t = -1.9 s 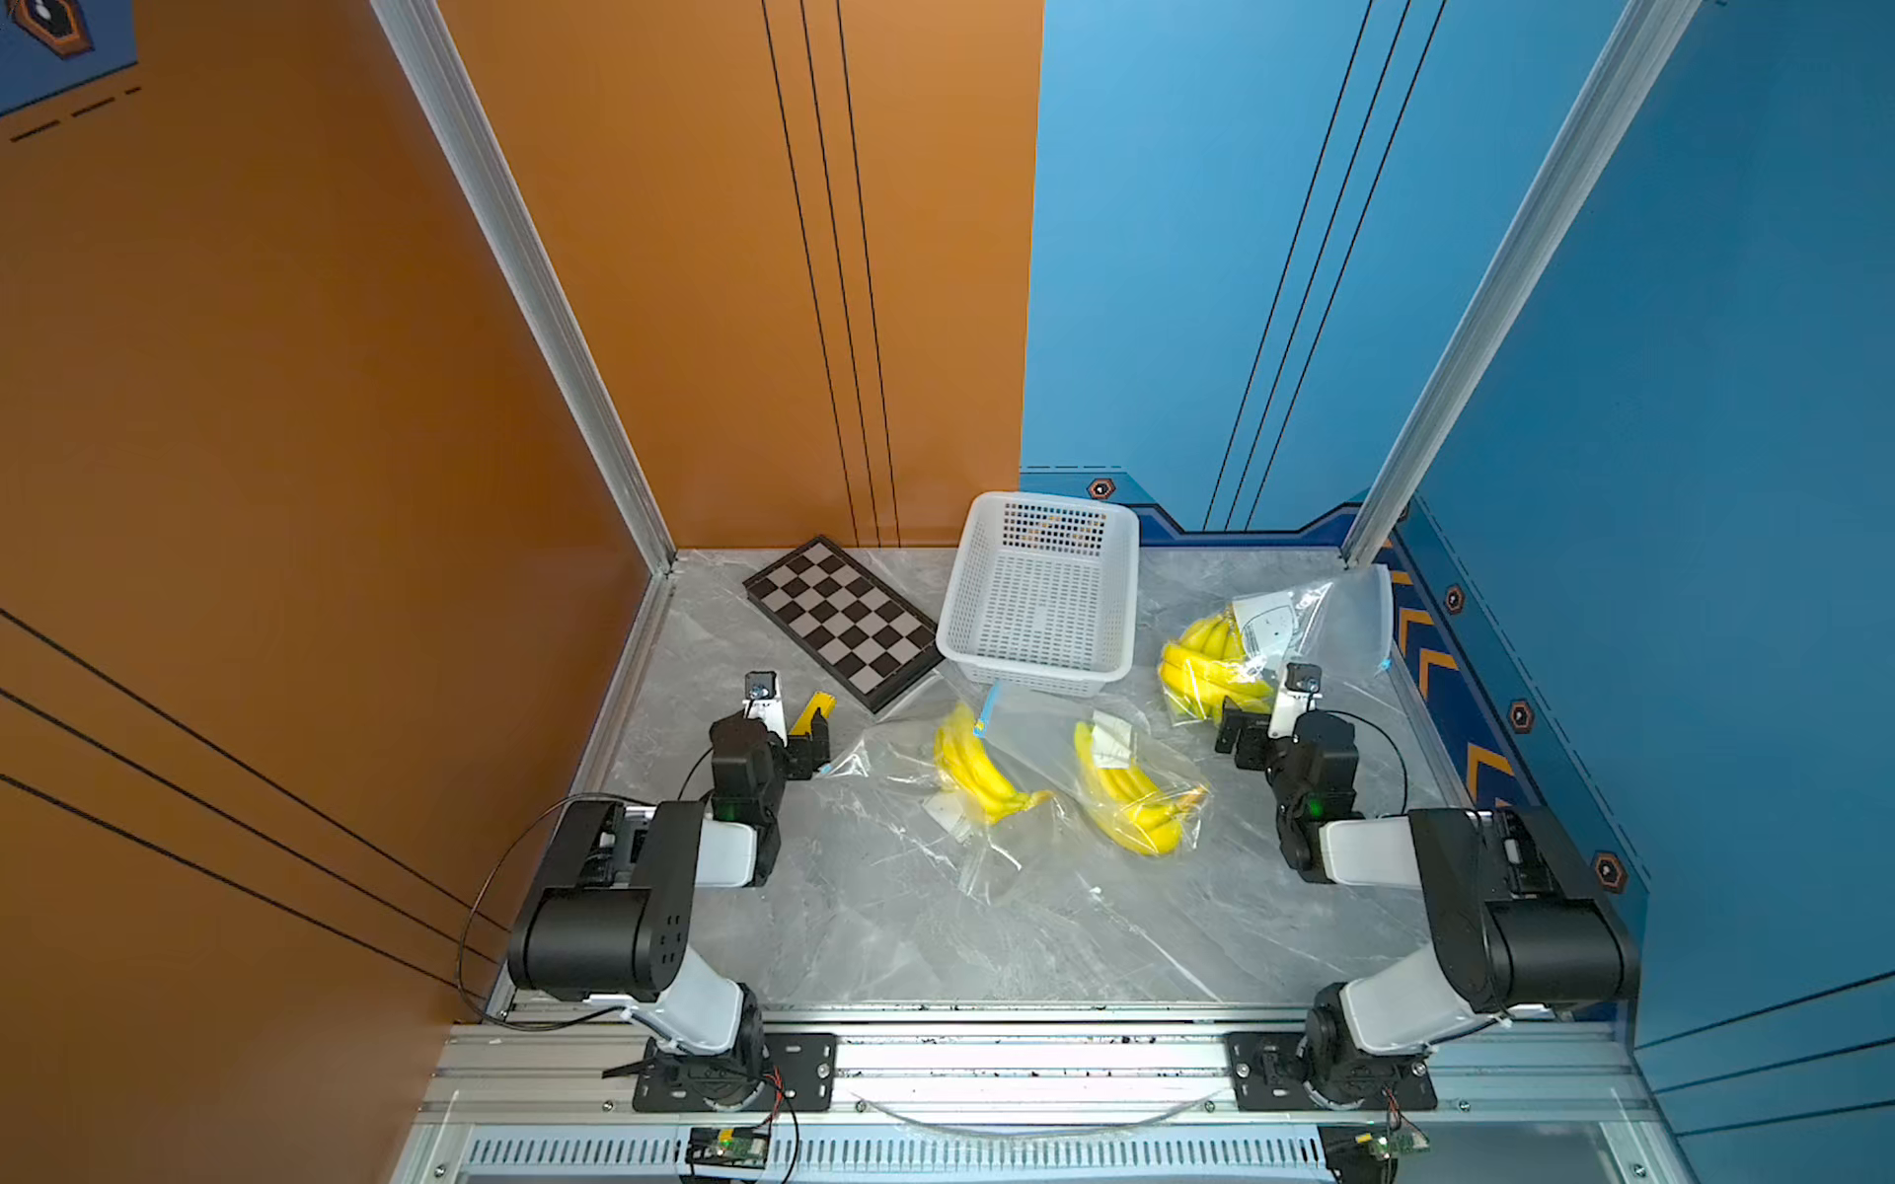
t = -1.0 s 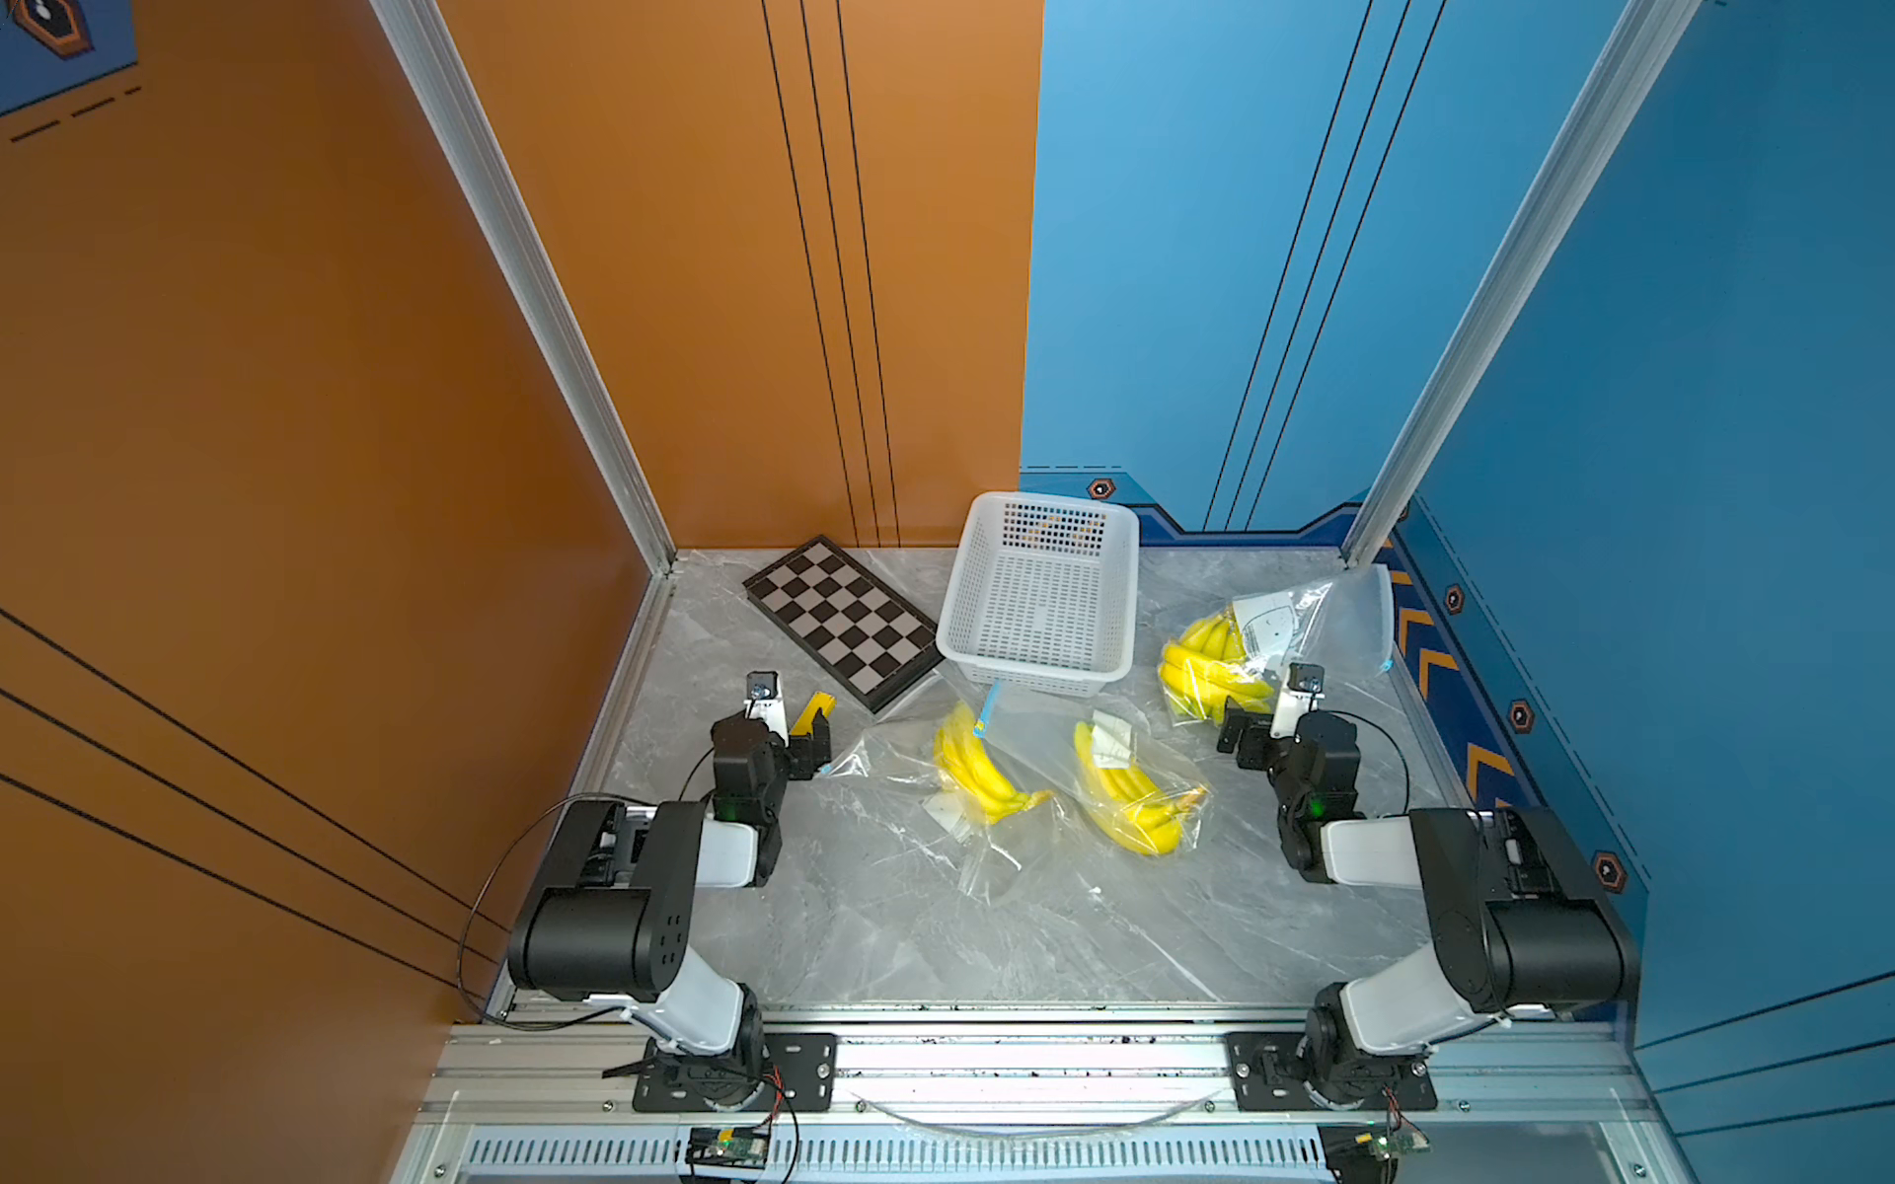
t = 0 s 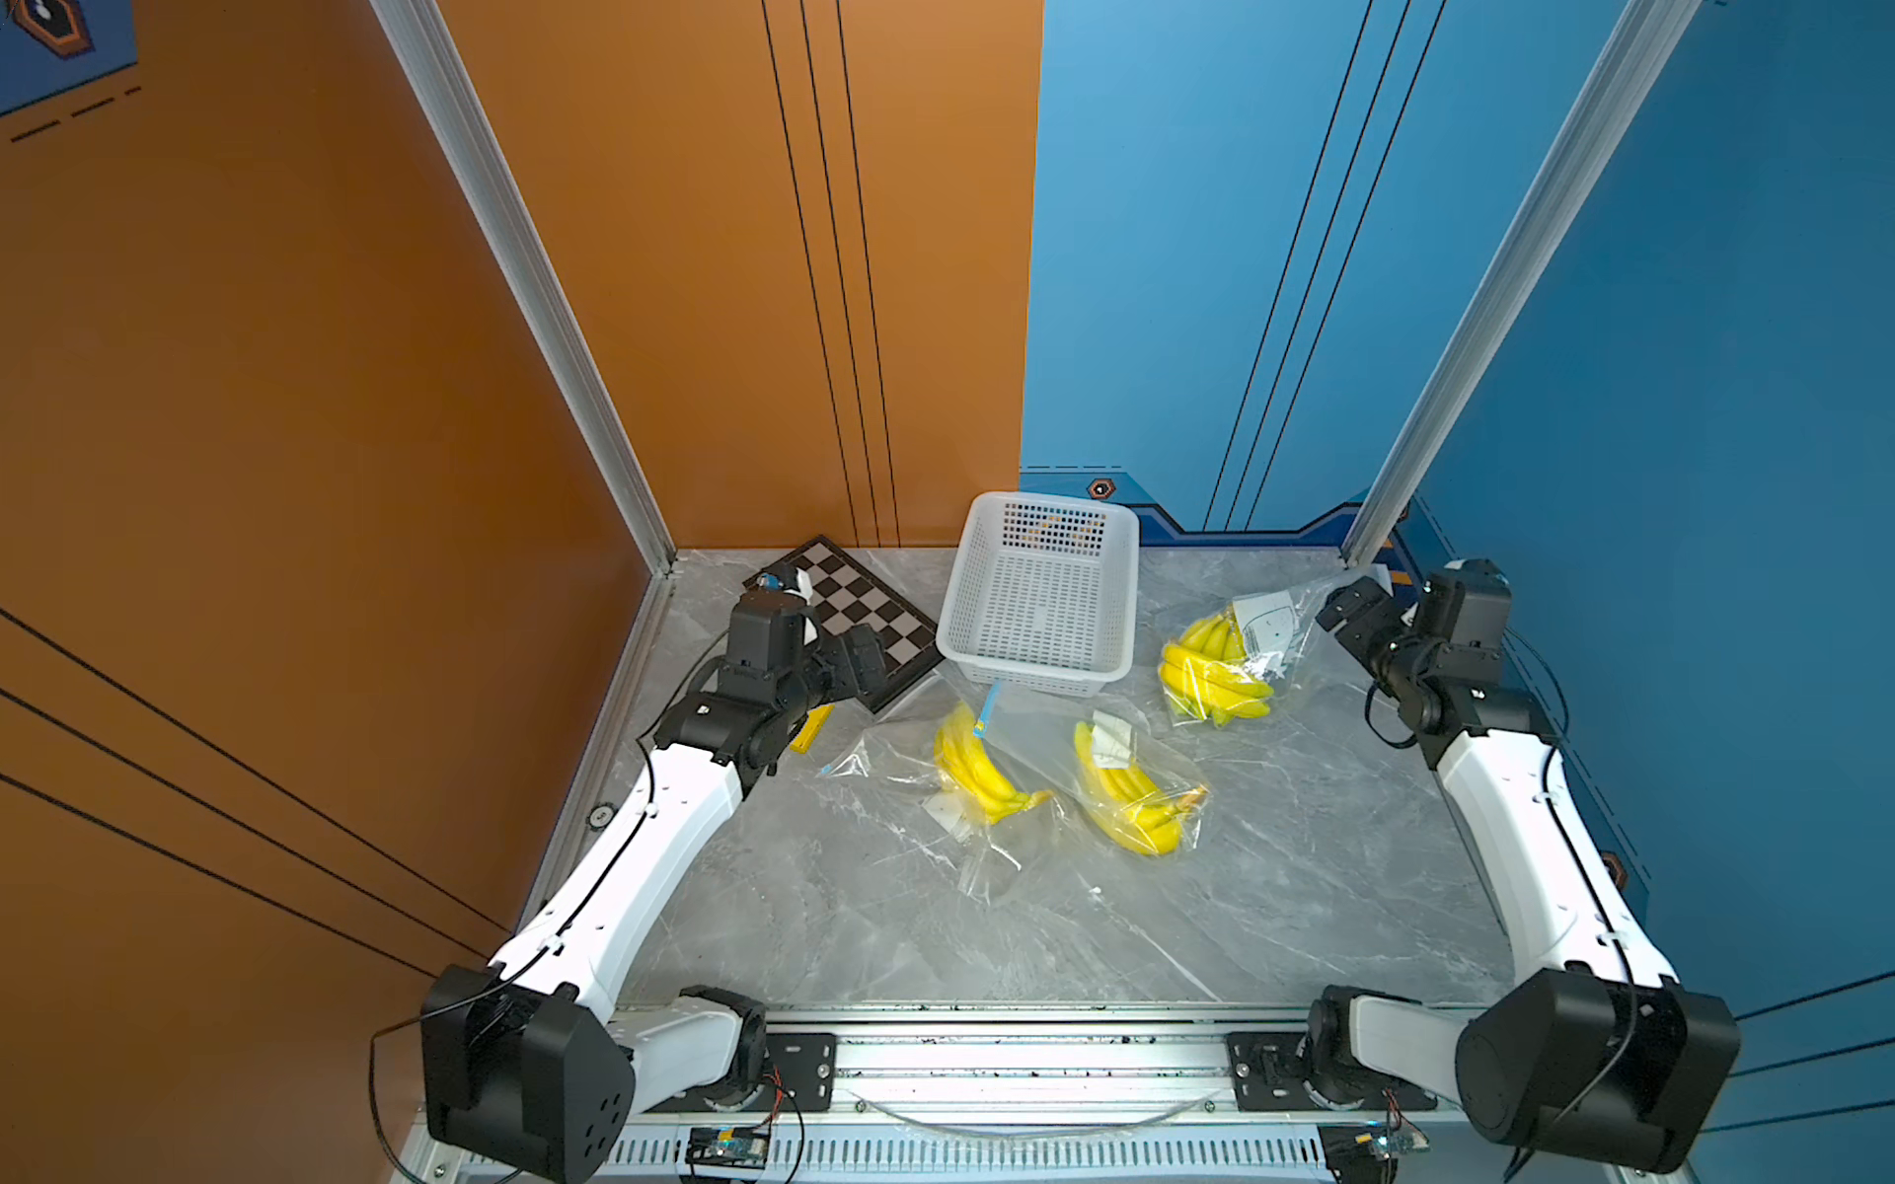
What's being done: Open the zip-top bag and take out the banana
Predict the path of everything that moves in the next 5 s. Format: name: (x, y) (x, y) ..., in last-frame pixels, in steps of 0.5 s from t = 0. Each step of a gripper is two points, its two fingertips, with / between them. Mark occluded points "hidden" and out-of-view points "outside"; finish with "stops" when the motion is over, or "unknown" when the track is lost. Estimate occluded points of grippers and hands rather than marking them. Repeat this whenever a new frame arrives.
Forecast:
clear zip-top bag with blue zipper: (1090, 764) (1090, 764) (1090, 764) (1095, 766) (1108, 773) (1143, 781) (1124, 779) (1119, 785) stops
yellow banana bunch: (1131, 796) (1131, 796) (1131, 796) (1134, 800) (1140, 808) (1152, 820) (1120, 822) (1109, 826) stops
robot's left gripper: (811, 660)/(882, 642) (922, 685)/(993, 674) (908, 714)/(965, 677) (831, 784)/(871, 729) (832, 794)/(873, 737) (944, 735)/(1005, 707) (1071, 654)/(1109, 723) (1114, 689)/(1119, 757) (1123, 730)/(1123, 735) (1117, 726)/(1117, 729) (1104, 737)/(1105, 740)
robot's right gripper: (1334, 595)/(1389, 648) (1198, 656)/(1268, 688) (1051, 701)/(1118, 706) (941, 719)/(1007, 710) (1013, 731)/(1015, 730) (1122, 751)/(1124, 751) (1133, 735)/(1134, 734) (1146, 738)/(1147, 737) (1159, 746)/(1160, 746) (1198, 776)/(1236, 754) (1196, 773)/(1218, 753)

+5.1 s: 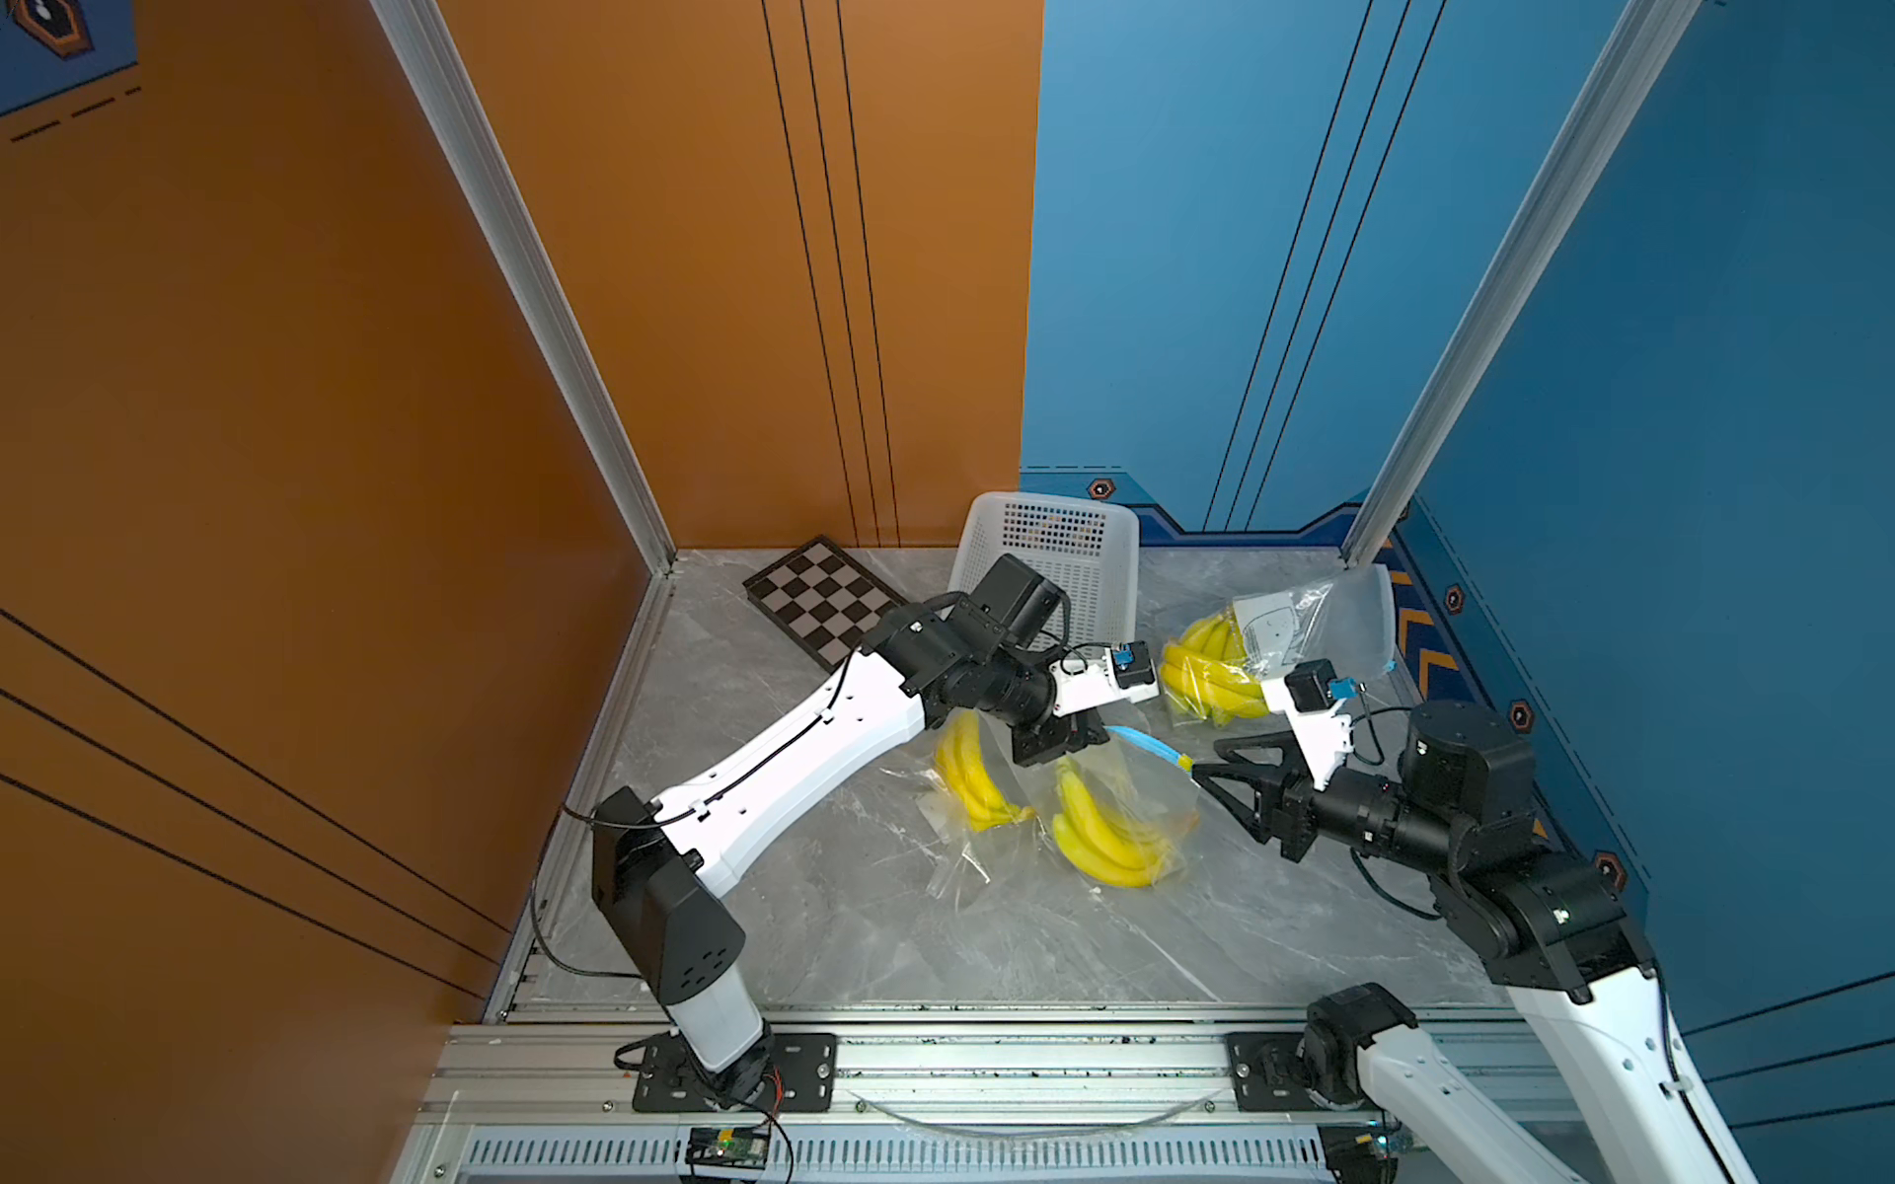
clear zip-top bag with blue zipper: (1113, 796) (1104, 787) (1104, 787) (1099, 784) (1090, 778) (1092, 783) (1092, 784) (1090, 784) (1078, 787) stops
yellow banana bunch: (1104, 832) (1099, 823) (1099, 823) (1095, 826) (1099, 823) (1103, 828) (1104, 830) (1104, 831) (1084, 826) (1069, 826) (1066, 832)
robot's left gripper: (1103, 736)/(1104, 739) (1092, 727)/(1093, 731) (1089, 726)/(1090, 730) (1079, 680)/(1094, 759) (1152, 698)/(1155, 762) (1166, 729)/(1167, 759) (1169, 745)/(1169, 753) (1154, 738)/(1154, 746) (1043, 726)/(1044, 733) (967, 742)/(969, 749) (950, 758)/(953, 765)
robot's right gripper: (1193, 769)/(1214, 747) (1184, 764)/(1194, 754) (1181, 754)/(1187, 747) (1178, 753)/(1179, 752) (1167, 749)/(1168, 747) (1171, 749)/(1171, 748) (1172, 749)/(1173, 748) (1182, 745)/(1182, 744) (1194, 729)/(1195, 727) stops

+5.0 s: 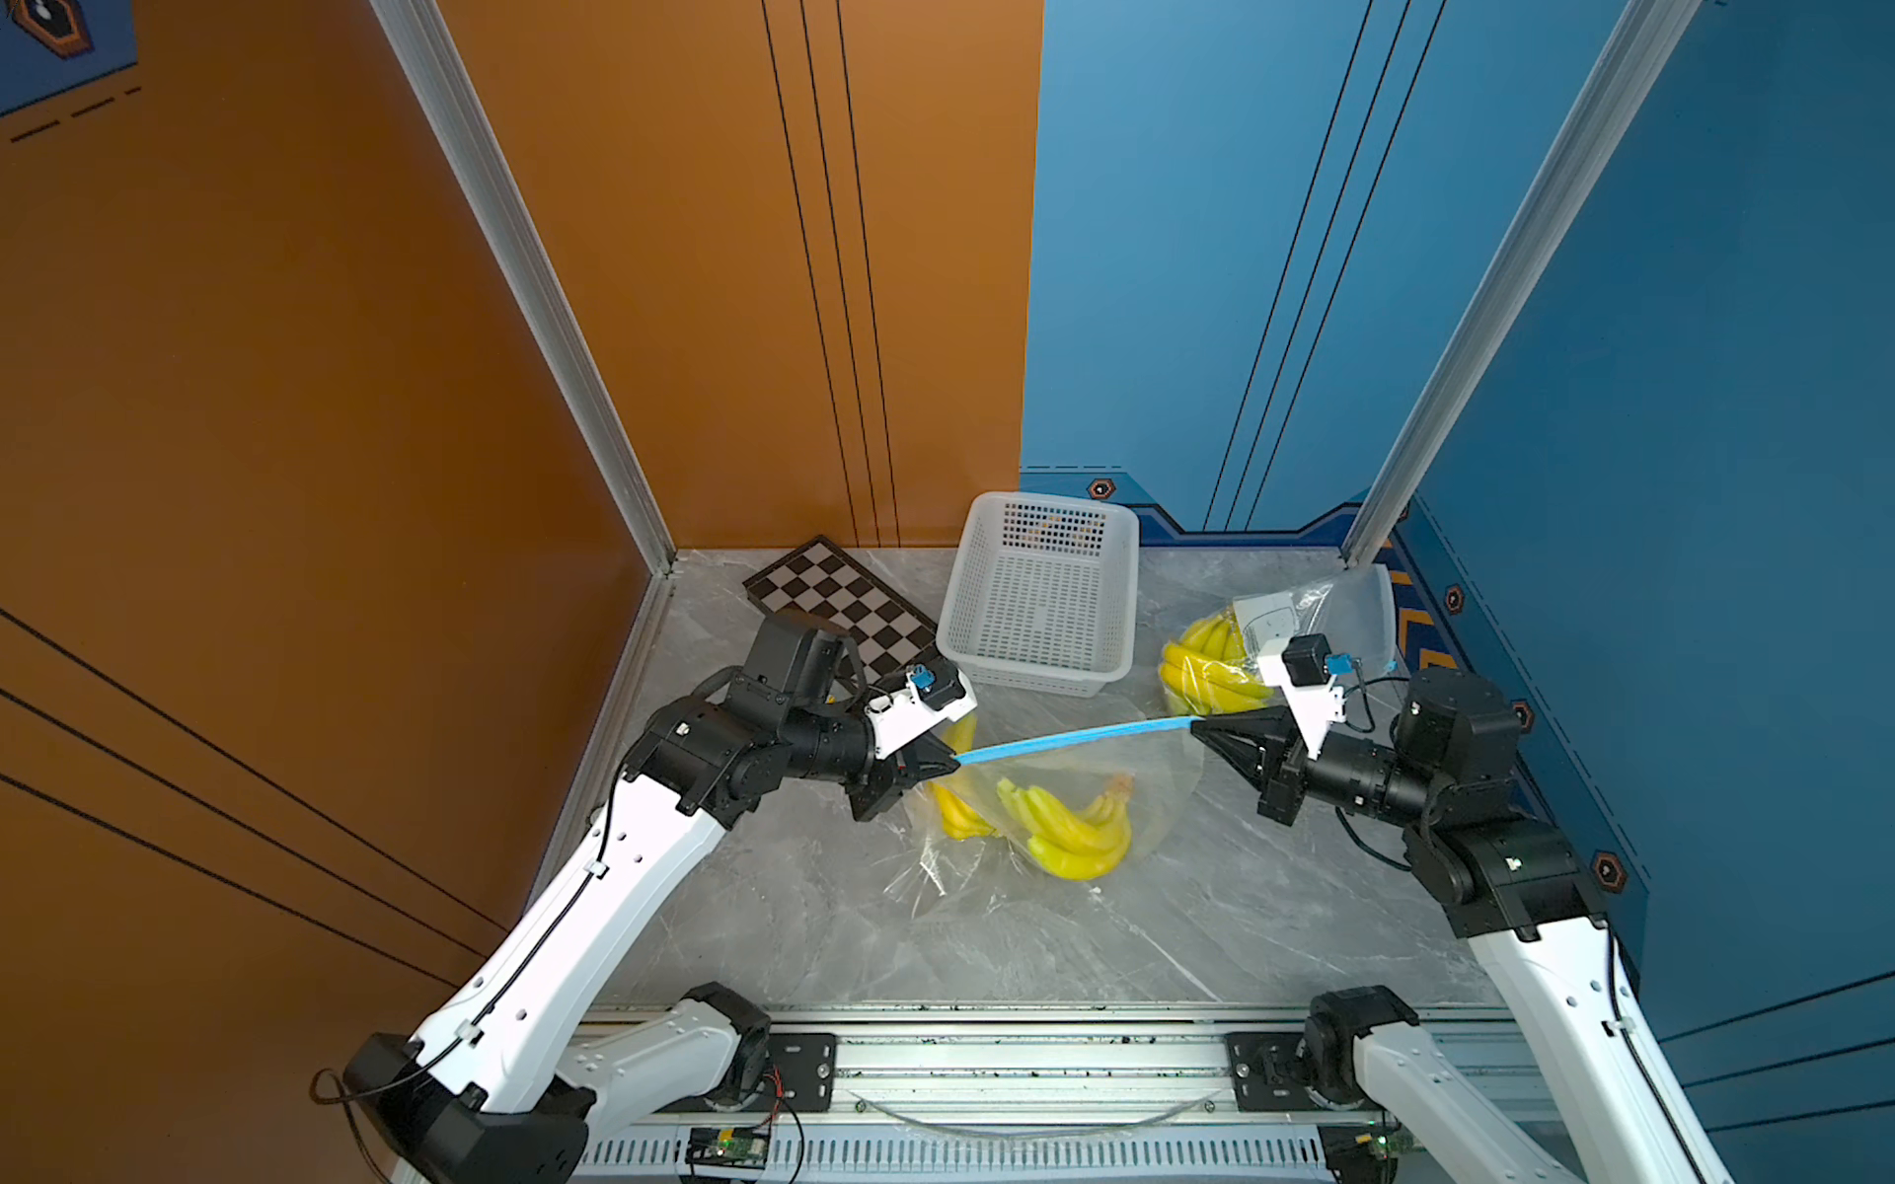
clear zip-top bag with blue zipper: (1072, 796) (1072, 793) (1077, 827) (1083, 824) (1084, 823) (1099, 811) (1138, 781) (1171, 766) (1198, 773) (1212, 780) (1160, 771)
yellow banana bunch: (1066, 832) (1069, 832) (1071, 845) (1072, 849) (1072, 850) (1081, 842) (1103, 823) (1136, 815) (1186, 825) (1223, 832) (1128, 803)
robot's left gripper: (950, 758)/(953, 765) (945, 769)/(947, 777) (1013, 805)/(1015, 813) (1015, 801)/(1018, 810) (1015, 801)/(1017, 809) (1012, 800)/(1014, 808) (1011, 797)/(1013, 806) (977, 631)/(1039, 683) (1056, 715)/(1128, 717) (1083, 749)/(1153, 742) (1102, 685)/(1104, 685)
robot's right gripper: (1194, 724)/(1195, 723) (1193, 716)/(1197, 711) (1181, 742)/(1222, 728) (1153, 815)/(1208, 776) (1156, 788)/(1208, 744) (1146, 803)/(1186, 762) (1131, 782)/(1135, 777) (1232, 676)/(1233, 676) (1175, 727)/(1176, 728) (1178, 723)/(1179, 724) (1208, 716)/(1209, 717)

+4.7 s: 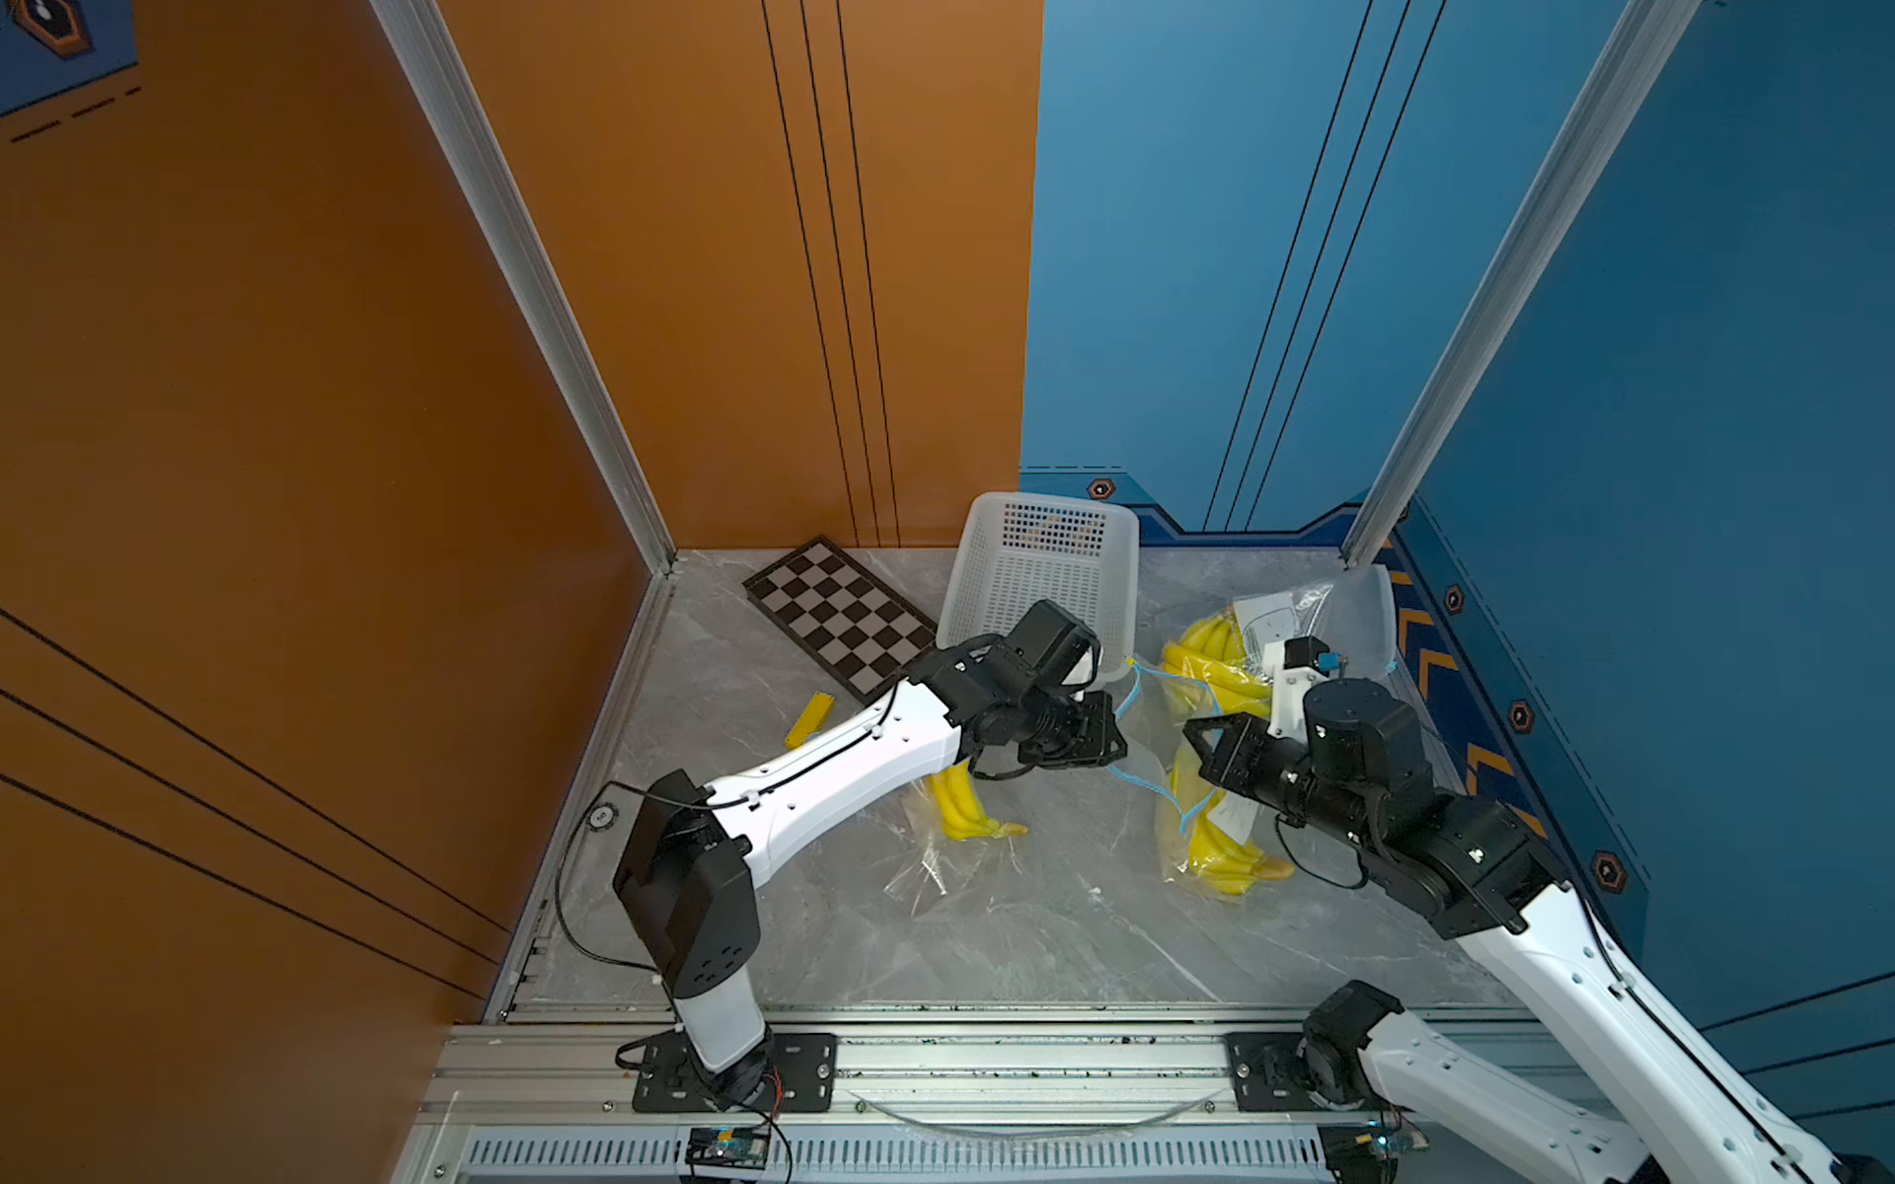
clear zip-top bag with blue zipper: (1205, 781) (1129, 765) (1099, 774) (1121, 803) stops
yellow banana bunch: (1223, 832) (1066, 784) (1008, 769) (1062, 789) (1064, 785) (1076, 780) (1087, 776) stops
robot's left gripper: (1106, 749)/(1124, 748) (1110, 608)/(1112, 607) (1136, 780)/(1138, 780) (1157, 771)/(1159, 772) (1164, 763)/(1166, 764) (1198, 735)/(1201, 735) (1182, 749)/(1210, 752) (1041, 692)/(1080, 690) (1086, 735)/(1116, 737) (1078, 731)/(1106, 733) (1027, 740)/(1067, 738)
robot's right gripper: (1187, 726)/(1189, 727) (1197, 698)/(1198, 699) (1202, 809)/(1203, 810) (1277, 743)/(1289, 754) (1159, 796)/(1160, 797) (1148, 809)/(1149, 810) (1156, 798)/(1166, 807) (1159, 791)/(1168, 800) (1151, 753)/(1152, 754) (1141, 773)/(1144, 776) (1136, 774)/(1152, 796)

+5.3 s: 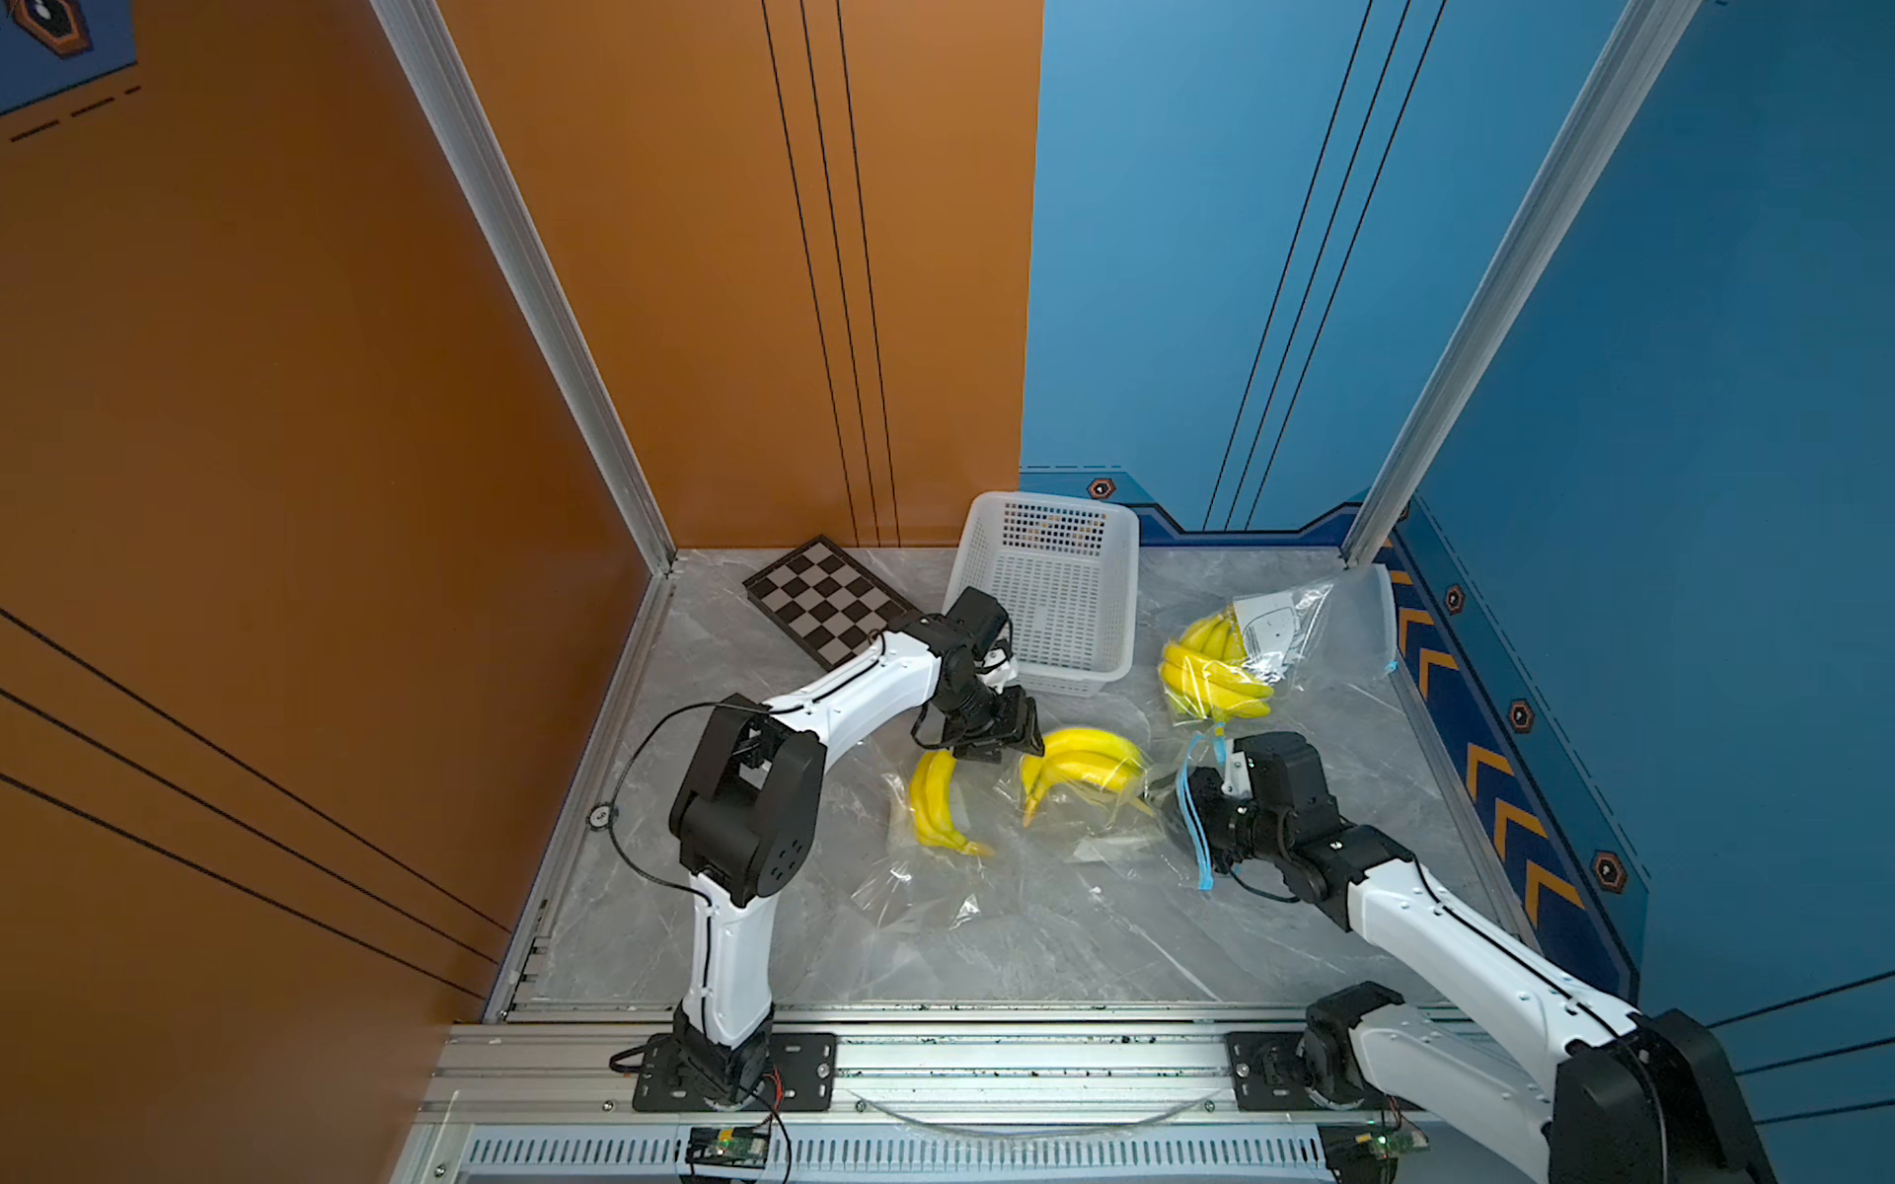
clear zip-top bag with blue zipper: (1113, 799) (1110, 796) (1125, 784) (1122, 784) (1132, 780) (1143, 775) (1141, 773) (1132, 768) (1119, 757) stops
robot's left gripper: (1002, 757)/(1042, 750) (1026, 770)/(1055, 765) (1041, 800)/(1066, 797) (1030, 804)/(1051, 801) (1004, 787)/(1022, 782) (1003, 778)/(1059, 756) (1032, 733)/(1085, 709) (1061, 745)/(1100, 728) (1056, 748)/(1086, 734) (1042, 770)/(1077, 750) (1035, 756)/(1055, 739)
robot's right gripper: (1137, 792)/(1155, 821) (1121, 782)/(1140, 822) (1139, 758)/(1147, 795) (1130, 749)/(1131, 766) (1160, 731)/(1163, 747) (1177, 737)/(1181, 752) (1156, 751)/(1166, 781) (1142, 748)/(1150, 775) (1120, 726)/(1126, 756) stops

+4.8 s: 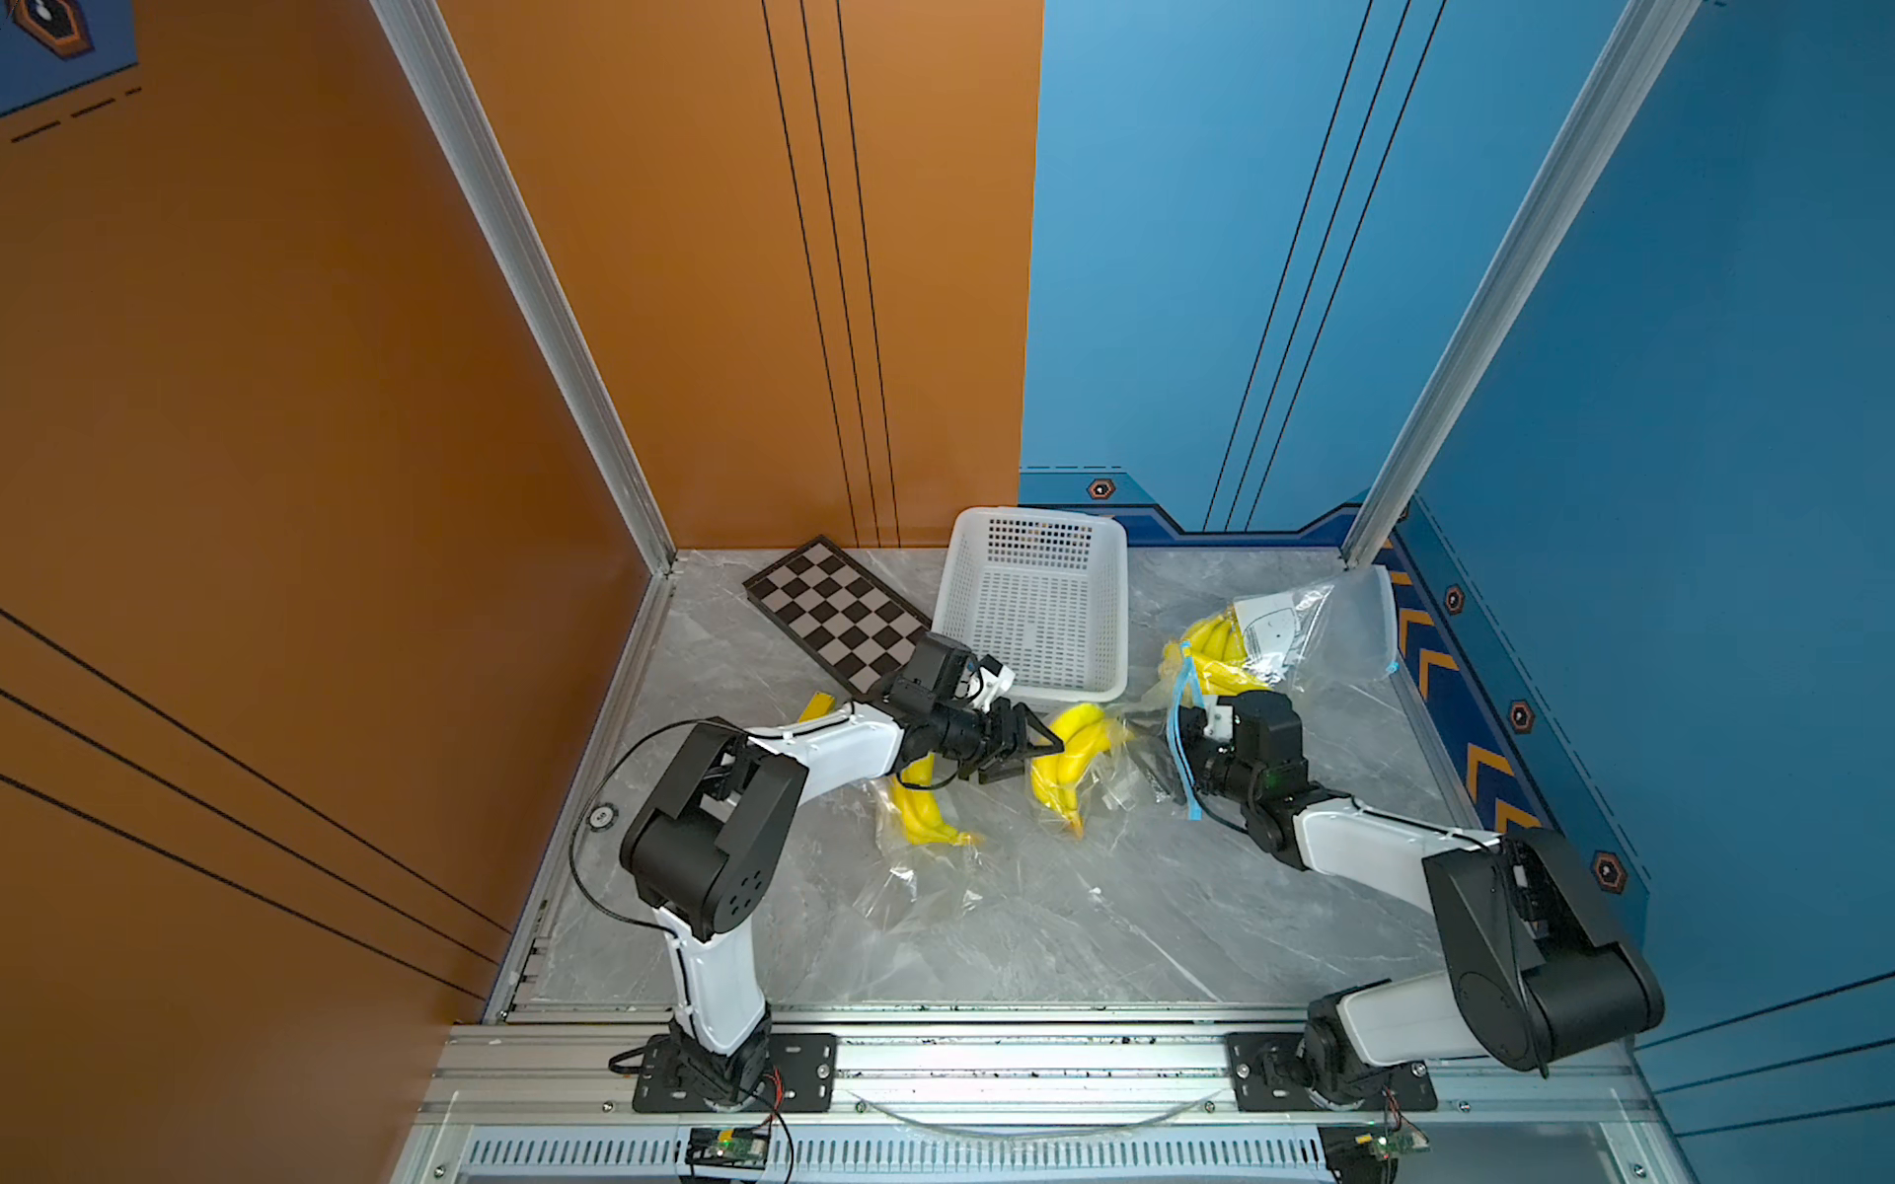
clear zip-top bag with blue zipper: (1113, 758) (1118, 758) (1119, 756) (1112, 730) (1107, 731) (1107, 771) (1104, 790) (1099, 790) (1084, 787) stops
yellow banana bunch: (1072, 755) (1076, 753) (1074, 750) (1059, 708) (1060, 727) (1066, 779) (1062, 793) (1057, 793) (1048, 793) (1041, 791) (1055, 777)
bananas in crumpled clear bag: (921, 799) (921, 799) (921, 799) (921, 799) (921, 799) (914, 805) (909, 808) (909, 808) (909, 808) (909, 808) (883, 810)
robot's left gripper: (1036, 764)/(1061, 746) (1036, 746)/(1046, 736) (1043, 741)/(1044, 740) (1065, 613)/(1066, 612) (1044, 711)/(1045, 710) (1021, 801)/(1023, 800) (1016, 824)/(1017, 823) (1016, 823)/(1017, 822) (1017, 824)/(1018, 823) (1018, 825)/(1020, 824) (995, 821)/(996, 820)
robot's right gripper: (1121, 718)/(1125, 744) (1126, 728)/(1130, 752) (1125, 725)/(1130, 757) (1126, 696)/(1122, 729) (1115, 678)/(1112, 708) (1120, 764)/(1141, 797) (1107, 774)/(1131, 806) (1100, 749)/(1122, 783) (1073, 749)/(1093, 782) (1053, 744)/(1067, 770) (1071, 737)/(1079, 756)

